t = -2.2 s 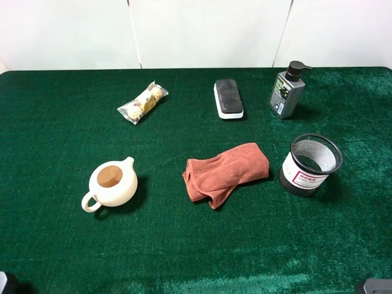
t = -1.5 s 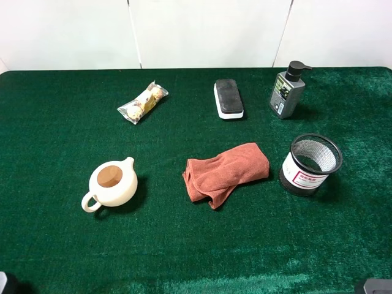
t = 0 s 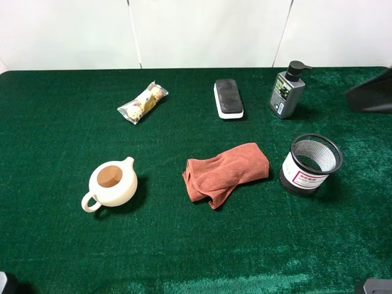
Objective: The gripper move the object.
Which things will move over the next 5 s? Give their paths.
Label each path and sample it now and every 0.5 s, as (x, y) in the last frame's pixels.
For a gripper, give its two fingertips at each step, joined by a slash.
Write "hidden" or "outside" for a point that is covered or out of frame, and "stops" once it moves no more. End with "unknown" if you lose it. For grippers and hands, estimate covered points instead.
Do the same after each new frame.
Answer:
rust-red folded towel: (225, 173) (225, 173) (225, 173) (225, 173) (225, 173) (225, 173) (225, 173) (225, 170) (224, 159) (228, 135) (234, 108)
black robot gripper: outside outside outside (235, 175)/(236, 138) (230, 185)/(230, 148) (226, 193)/(225, 157) (227, 186)/(225, 165) (226, 174)/(226, 168) (225, 161)/(225, 155) (227, 137)/(228, 131) (231, 110)/(235, 104)

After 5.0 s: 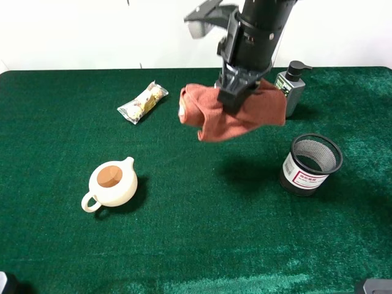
rust-red folded towel: (233, 111) (246, 70) (284, 43) (340, 29) (373, 32) (374, 49) (360, 76) (351, 93) (343, 101) (342, 105) (338, 111)
black robot gripper: (230, 113)/(233, 107) (243, 74)/(248, 69) (279, 46)/(286, 44) (333, 30)/(340, 31) (367, 33)/(375, 35) (367, 50)/(374, 52) (354, 75)/(361, 77) (347, 91)/(354, 93) (338, 98)/(348, 101) (334, 99)/(355, 101) (331, 95)/(368, 98)

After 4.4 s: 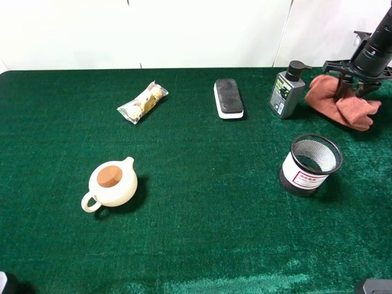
rust-red folded towel: (342, 104) (339, 109) (336, 114) stops
black robot gripper: (335, 100)/(353, 102) (332, 96)/(365, 99) (335, 87)/(377, 91) (358, 63)/(384, 67) (382, 39)/(391, 44) outside outside outside outside outside outside

